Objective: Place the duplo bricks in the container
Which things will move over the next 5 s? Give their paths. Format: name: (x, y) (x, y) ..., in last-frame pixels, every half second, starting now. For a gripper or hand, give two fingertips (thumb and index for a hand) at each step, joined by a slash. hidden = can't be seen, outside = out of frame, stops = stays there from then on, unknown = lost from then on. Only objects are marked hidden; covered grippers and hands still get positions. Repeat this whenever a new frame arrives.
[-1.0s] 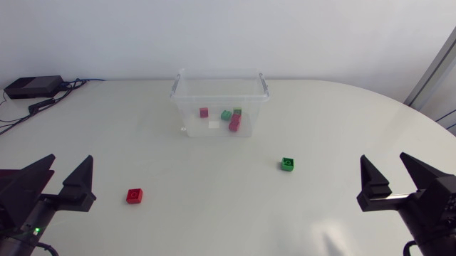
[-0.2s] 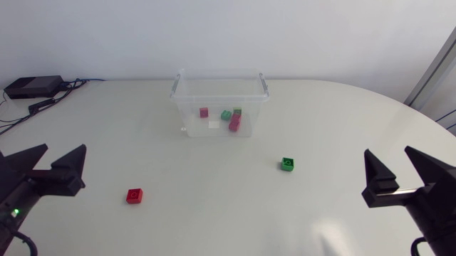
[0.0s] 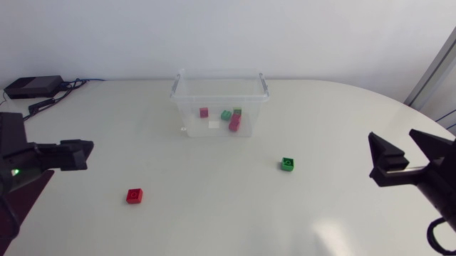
red duplo brick: (135, 196) (135, 196) (145, 203) hidden hidden (162, 188) hidden (161, 189) (162, 167) (162, 140) (163, 113)
clear plastic stick: hidden hidden (110, 220) (125, 227) hidden hidden hidden hidden hidden hidden hidden
human hand: outside outside (83, 244)/(93, 243) (92, 242)/(107, 242) outside outside outside outside outside outside outside
robot's left gripper: (60, 150)/(98, 148) (98, 171)/(131, 169) (116, 200)/(146, 201) (142, 193)/(168, 204) (155, 202)/(177, 220) (147, 187)/(166, 204) (146, 184)/(166, 202) (156, 188)/(176, 198) (155, 190)/(165, 194) (156, 170)/(164, 174) (159, 114)/(167, 115)
robot's right gripper: (363, 138)/(406, 135) (345, 130)/(383, 130) (322, 141)/(357, 142) (315, 145)/(348, 145) (298, 159)/(328, 160) (276, 157)/(305, 159) (277, 162)/(305, 163) (279, 161)/(307, 162) (280, 161)/(307, 161) (278, 163)/(305, 163) (282, 168)/(299, 168)

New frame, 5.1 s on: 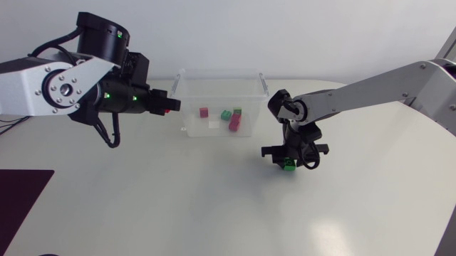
red duplo brick: (163, 107) (176, 87) hidden hidden (212, 115) stops
green duplo brick: (289, 164) (289, 150) (291, 117) (272, 97) (253, 77) (245, 86) (244, 115) (244, 121) stops
robot's left gripper: (161, 105)/(169, 107) (173, 86)/(181, 86) (189, 81)/(196, 82) (184, 83)/(207, 85) (130, 35)/(168, 34) (95, 78)/(135, 82) (40, 102)/(85, 108) (19, 123)/(67, 128) (20, 137)/(69, 142) (36, 148)/(81, 151) (54, 156)/(95, 159)
robot's right gripper: (282, 169)/(298, 168) (284, 156)/(295, 155) (284, 122)/(296, 121) (268, 79)/(281, 78) (245, 70)/(256, 68) (231, 83)/(254, 77) (270, 57)/(305, 53) (323, 67)/(366, 64) (370, 95)/(420, 93) (375, 130)/(423, 129) (360, 155)/(401, 154)

